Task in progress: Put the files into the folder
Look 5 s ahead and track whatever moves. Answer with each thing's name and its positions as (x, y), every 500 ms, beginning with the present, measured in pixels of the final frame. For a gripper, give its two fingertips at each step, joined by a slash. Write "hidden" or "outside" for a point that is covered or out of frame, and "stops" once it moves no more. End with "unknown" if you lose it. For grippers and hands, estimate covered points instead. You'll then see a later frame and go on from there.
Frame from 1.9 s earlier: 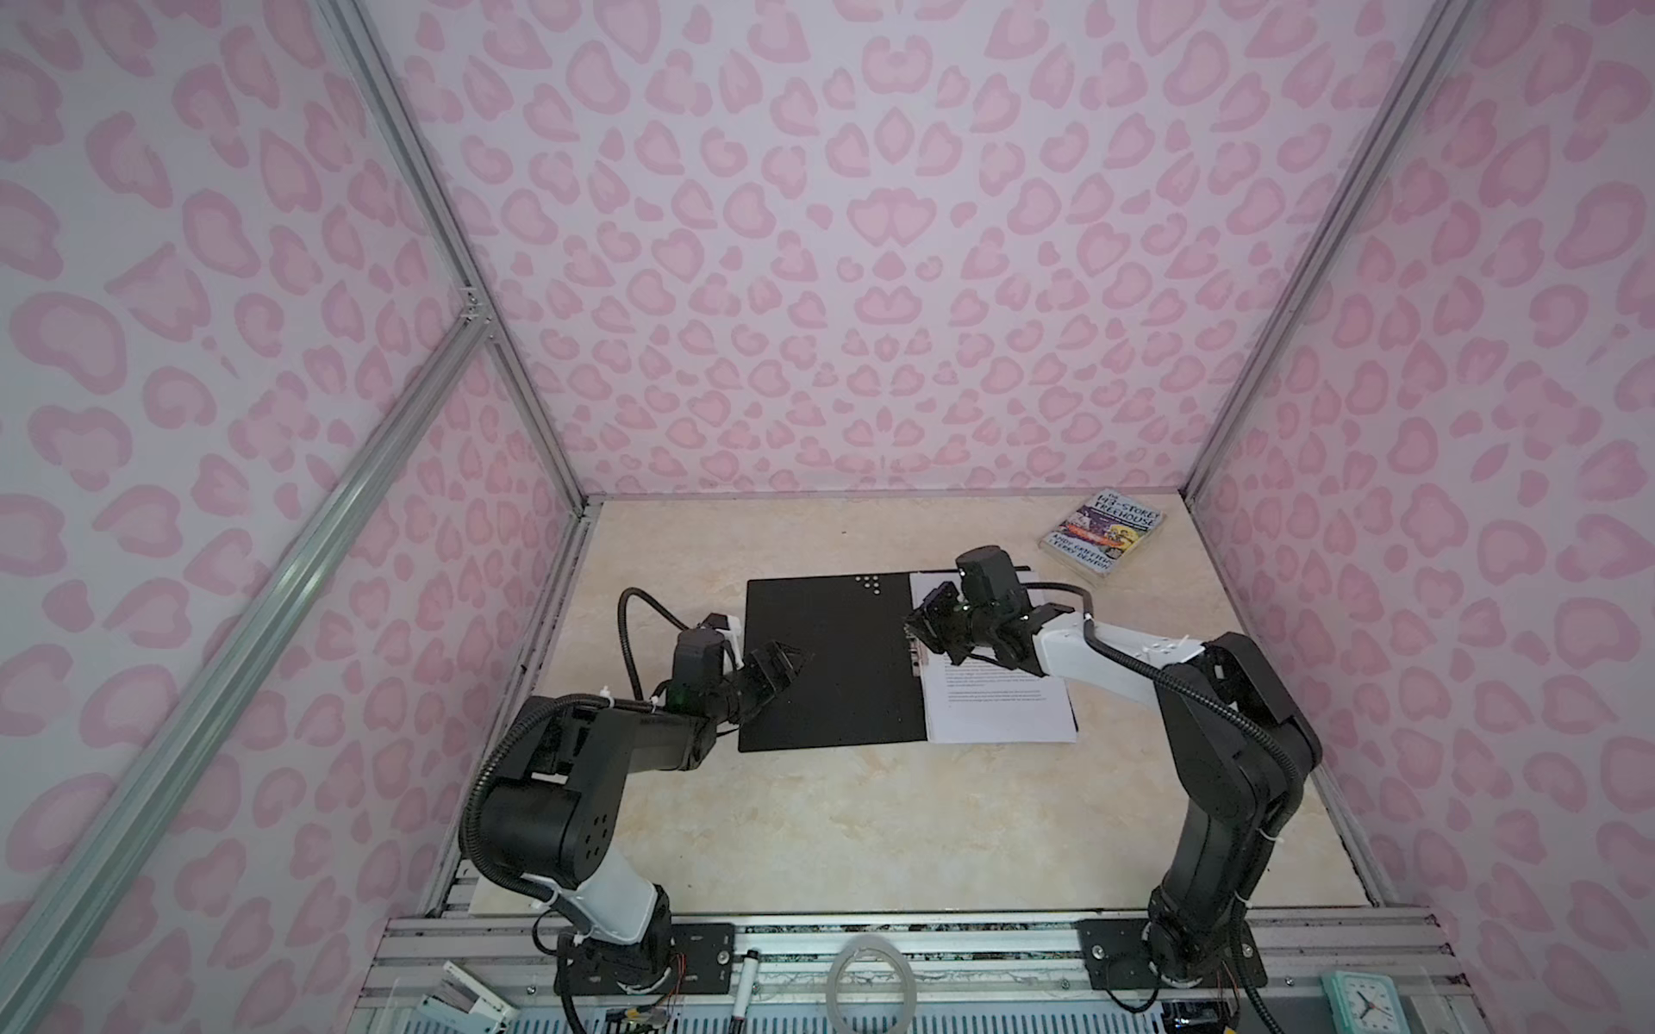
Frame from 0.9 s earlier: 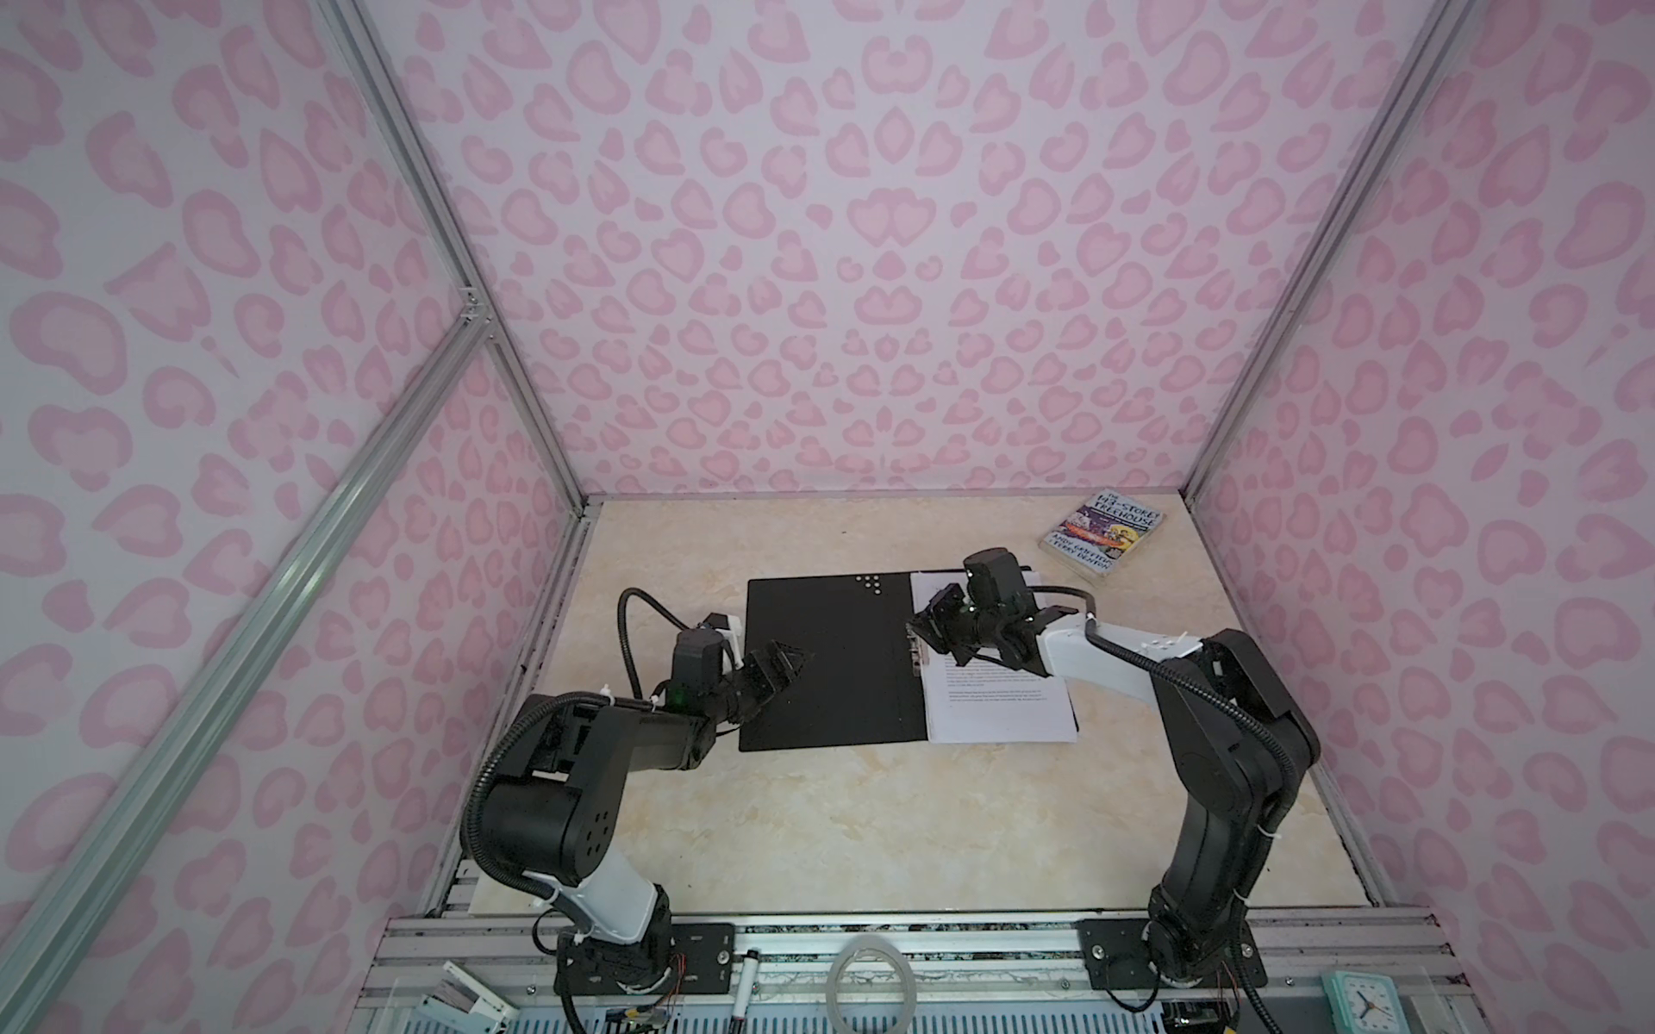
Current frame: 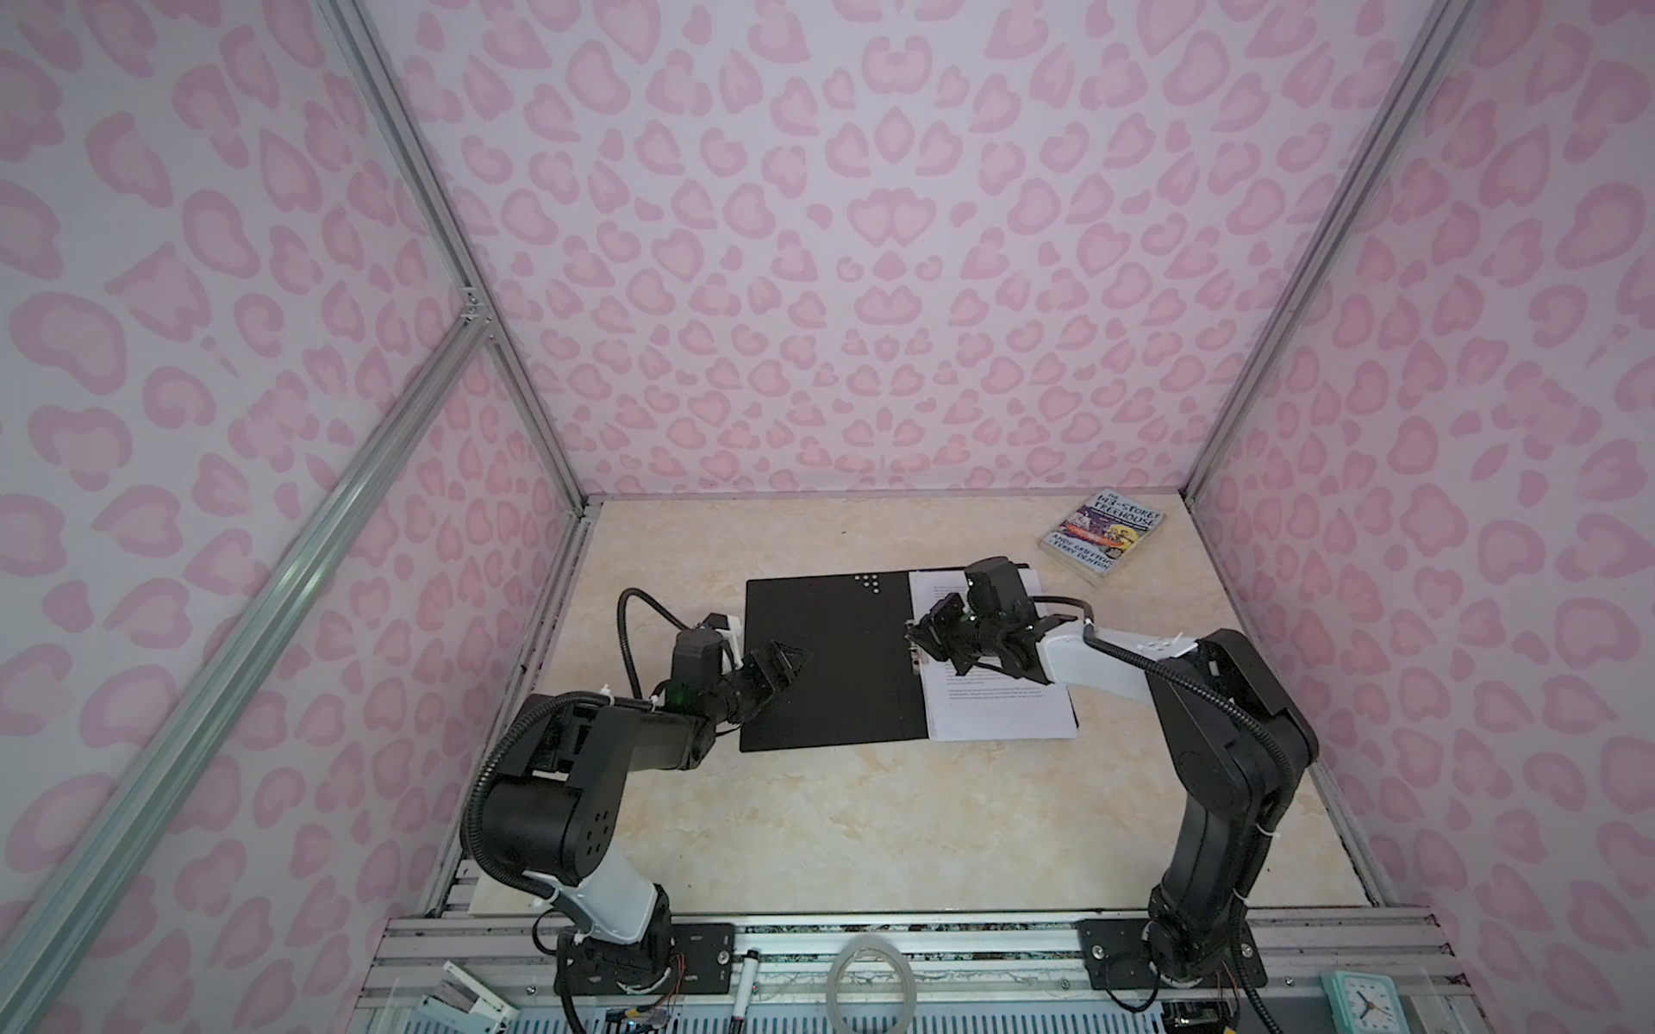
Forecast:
robot's right gripper: (909, 631)/(911, 634) (911, 641)/(911, 642) (911, 631)/(913, 635) (906, 581)/(925, 599) (894, 585)/(917, 591) (890, 601)/(910, 606) (883, 596)/(901, 599) (881, 606)/(900, 609) (899, 566)/(950, 574) (906, 601)/(923, 615) (904, 615)/(912, 626)

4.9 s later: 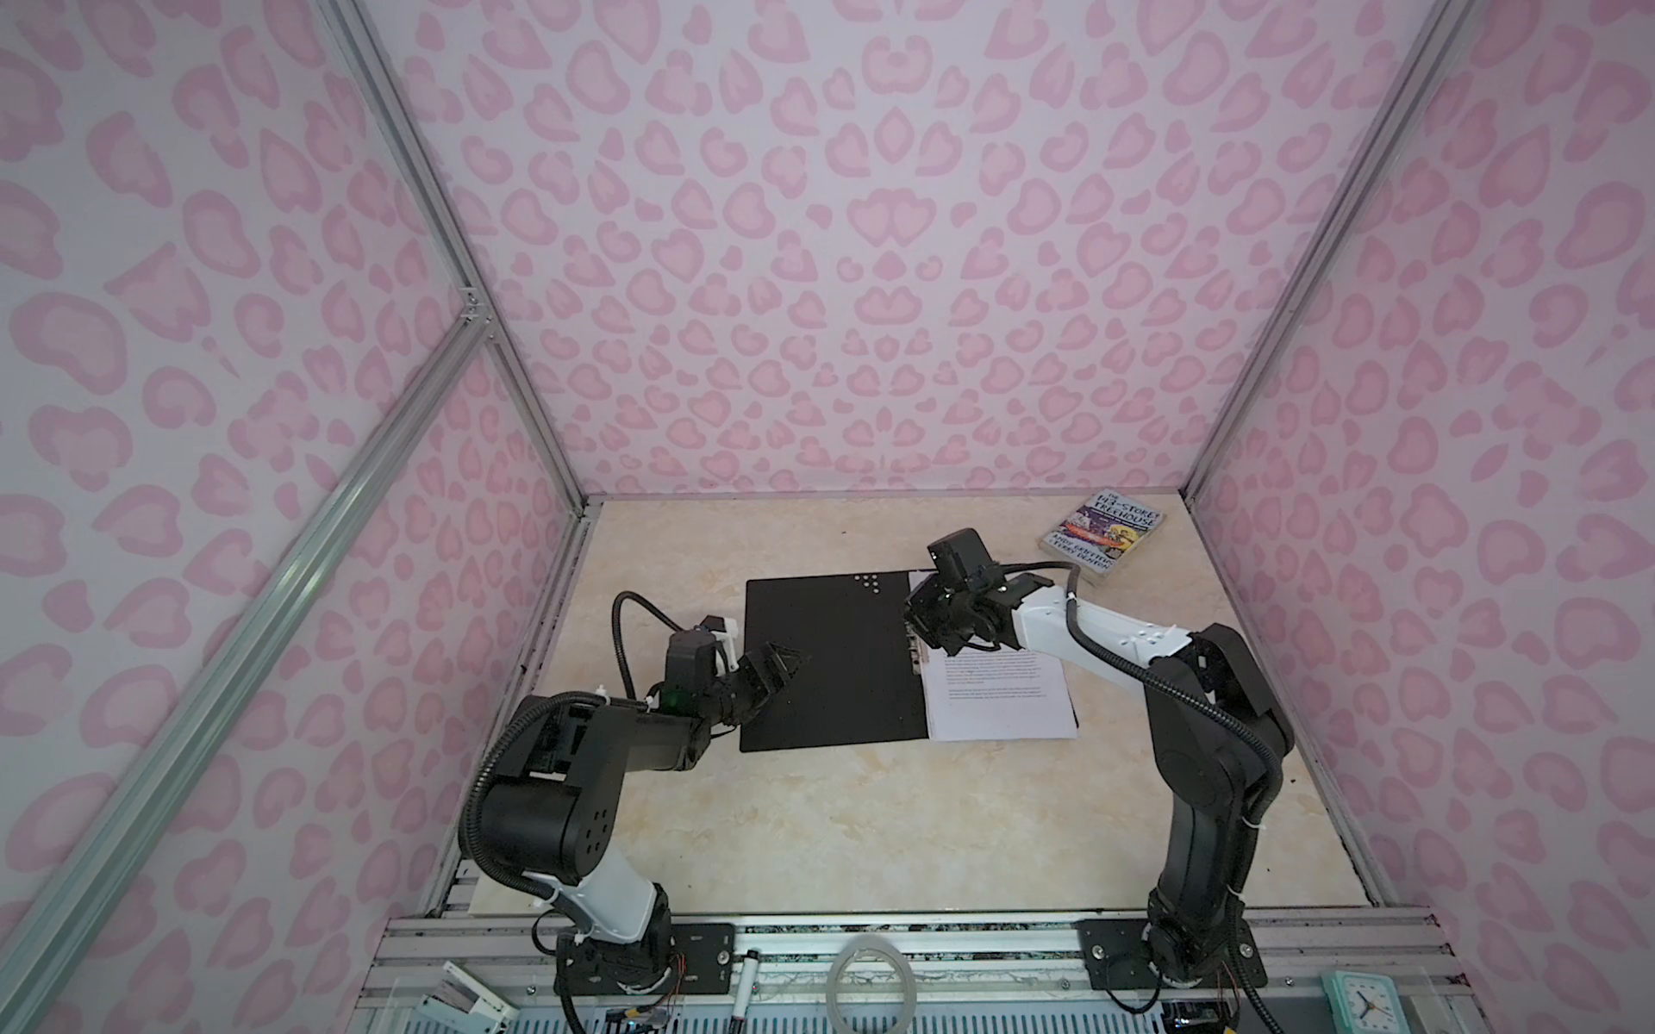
white printed paper sheets: (988, 654) (988, 654) (988, 654) (988, 653) (988, 651) (989, 658) (990, 663) (990, 664) (977, 642) (962, 648) (954, 654)
robot's right gripper: (904, 613)/(914, 624) (910, 618)/(915, 625) (909, 626)/(911, 630) (904, 627)/(907, 633) (908, 637)/(909, 638) (913, 656)/(913, 656) (924, 667)/(925, 667) (925, 676)/(926, 677) (911, 665)/(912, 665) (877, 666)/(878, 666) (875, 664)/(880, 664)

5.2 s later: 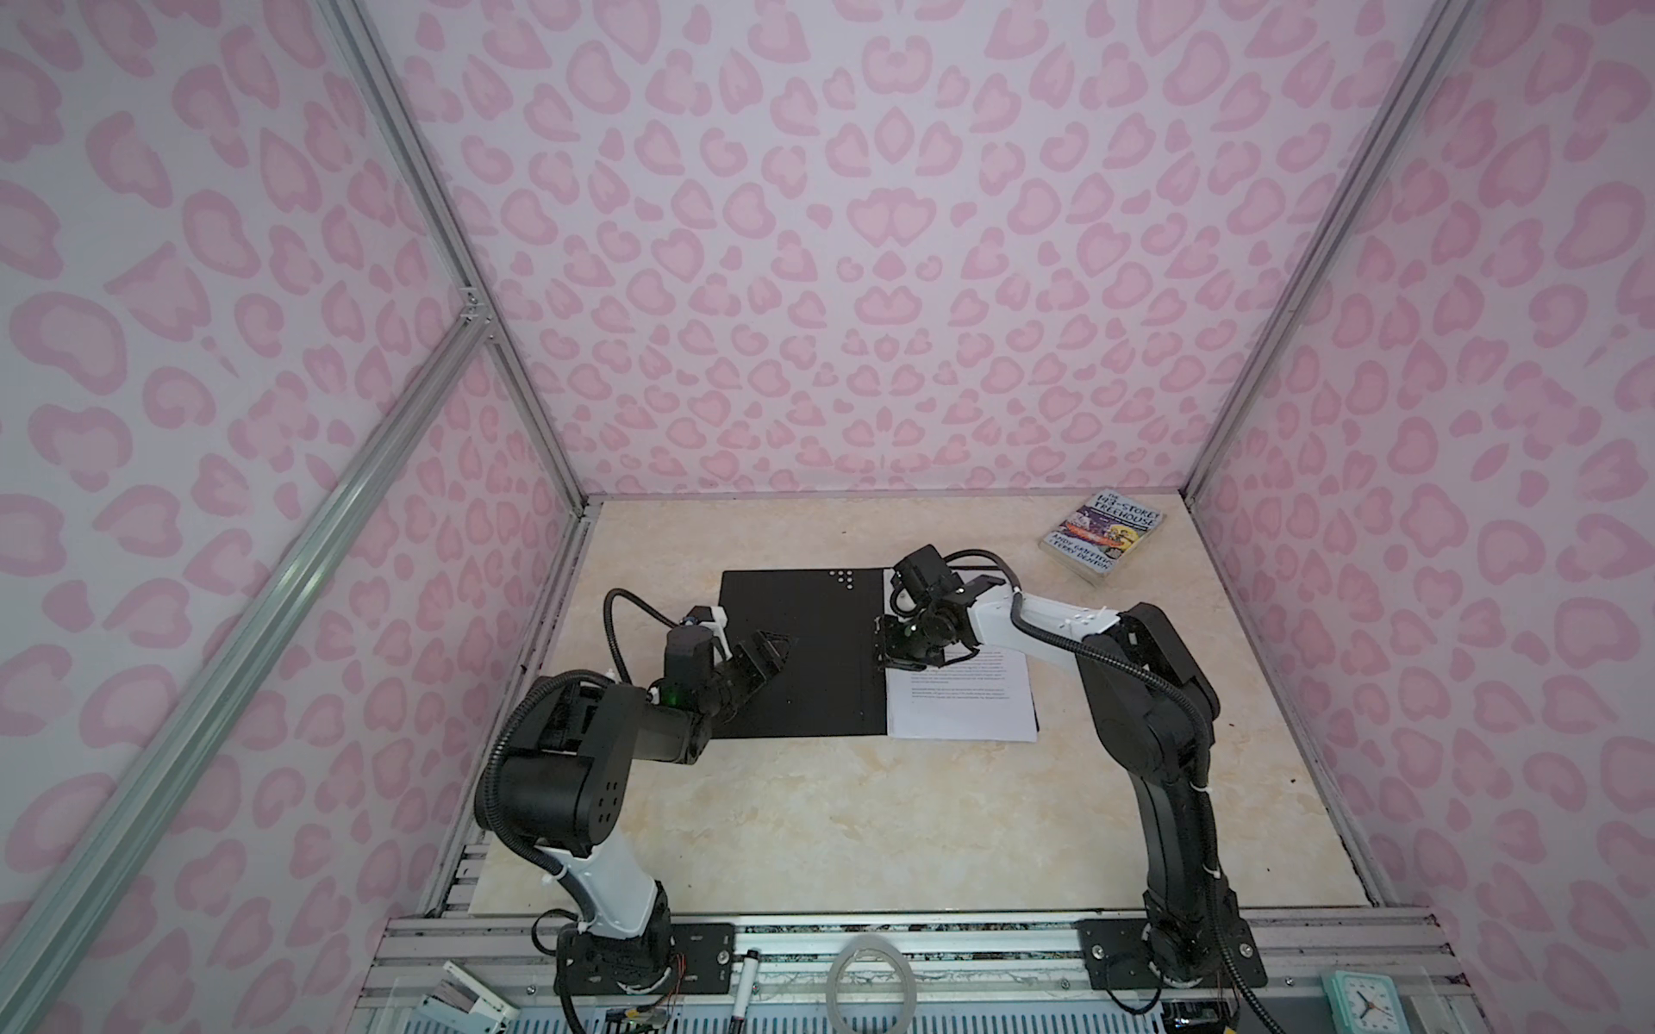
white folder with black interior: (874, 654) (876, 654) (884, 662) (884, 664) (885, 664) (896, 659) (903, 645) (911, 638) (950, 634) (974, 636) (968, 640)
robot's left gripper: (766, 675)/(794, 649) (769, 676)/(798, 650) (776, 691)/(806, 663) (696, 742)/(739, 701) (719, 727)/(759, 691) (739, 711)/(770, 672) (757, 661)/(783, 625) (807, 627)/(836, 601) (874, 575)/(912, 556) (979, 625)/(1024, 611) (656, 618)/(716, 588)
robot's right gripper: (872, 662)/(880, 664) (876, 642)/(891, 644) (872, 628)/(890, 626) (874, 644)/(892, 639) (886, 649)/(893, 646) (889, 640)/(892, 639) (901, 632)/(904, 632) (883, 642)/(893, 643) (921, 547)/(965, 566) (1096, 552)/(1146, 584) (1134, 631)/(1195, 656)

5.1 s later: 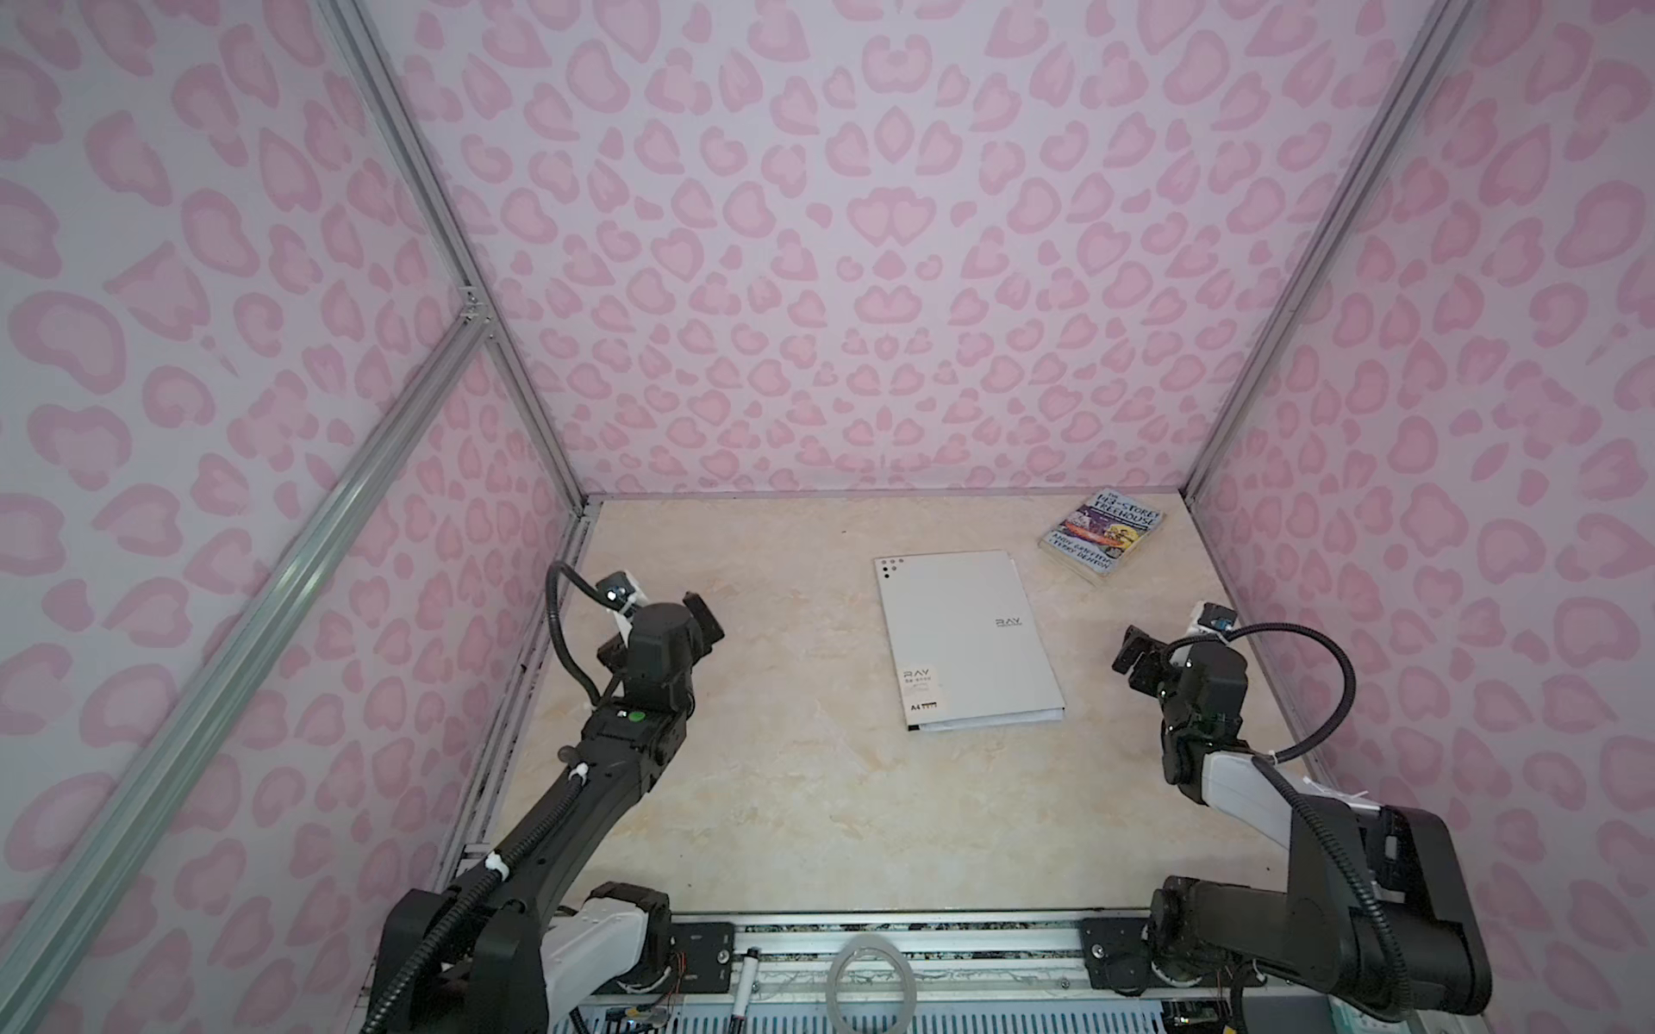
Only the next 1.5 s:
robot's left gripper: (631, 629)/(692, 596) (586, 677)/(651, 647) (612, 647)/(675, 629) (617, 636)/(680, 621)
robot's right gripper: (1133, 631)/(1194, 654) (1110, 630)/(1171, 641) (1093, 626)/(1155, 630) (1084, 623)/(1148, 626)

